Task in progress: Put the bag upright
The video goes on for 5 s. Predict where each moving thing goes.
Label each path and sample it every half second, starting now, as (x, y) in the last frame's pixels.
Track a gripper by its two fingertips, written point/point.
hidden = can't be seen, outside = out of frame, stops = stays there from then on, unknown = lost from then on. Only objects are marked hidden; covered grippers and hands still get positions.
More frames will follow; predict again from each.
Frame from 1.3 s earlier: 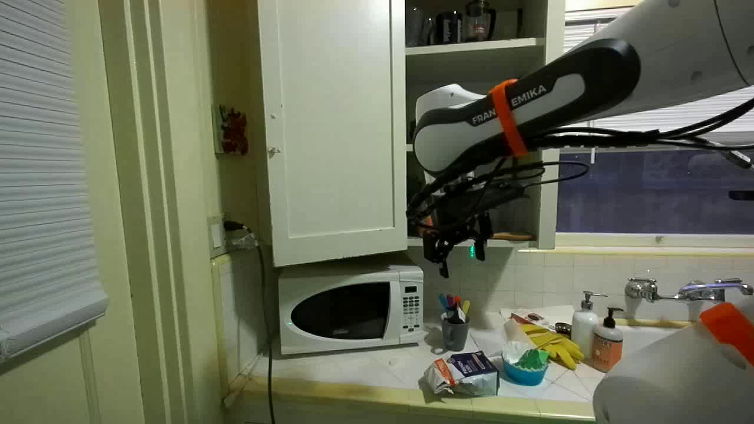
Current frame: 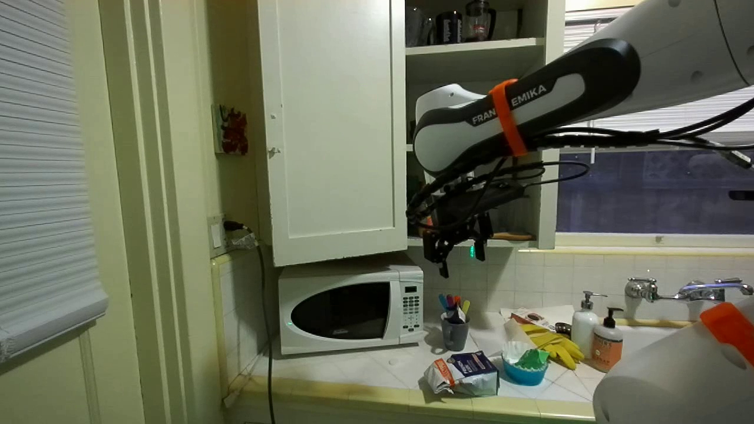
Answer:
gripper: (480, 260)/(447, 276) (478, 271)/(449, 295) (479, 315)/(452, 344) (472, 322)/(453, 356) (475, 347)/(472, 388) (466, 345)/(466, 385) (449, 352)/(462, 390) (459, 361)/(476, 400) (458, 361)/(473, 399) (455, 365)/(469, 404) (449, 366)/(457, 406)

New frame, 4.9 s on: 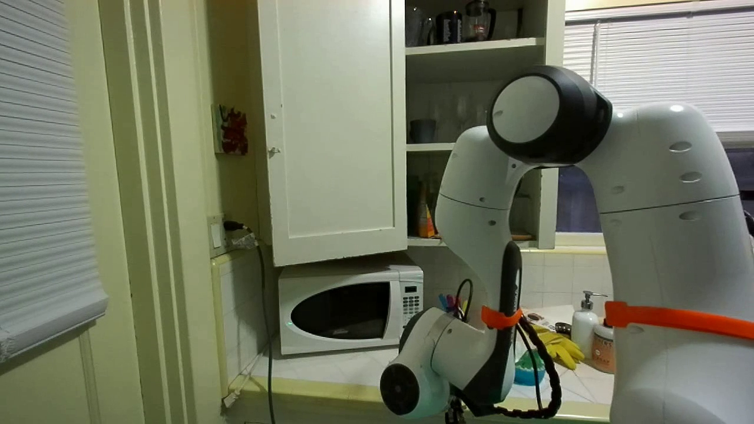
white and purple coffee bag: hidden hidden hidden (463, 374) (464, 371) (464, 369) (458, 363) (446, 355) (434, 347) (425, 347) (416, 347)
gripper: (450, 365)/(459, 405) (442, 366)/(448, 405) (432, 361)/(436, 399) (434, 357)/(436, 386) (437, 364)/(437, 373) (437, 352)/(437, 356) (445, 336)/(443, 340) (439, 323)/(437, 325) (430, 320)/(427, 322) (414, 298)/(411, 299) (410, 291)/(397, 293)

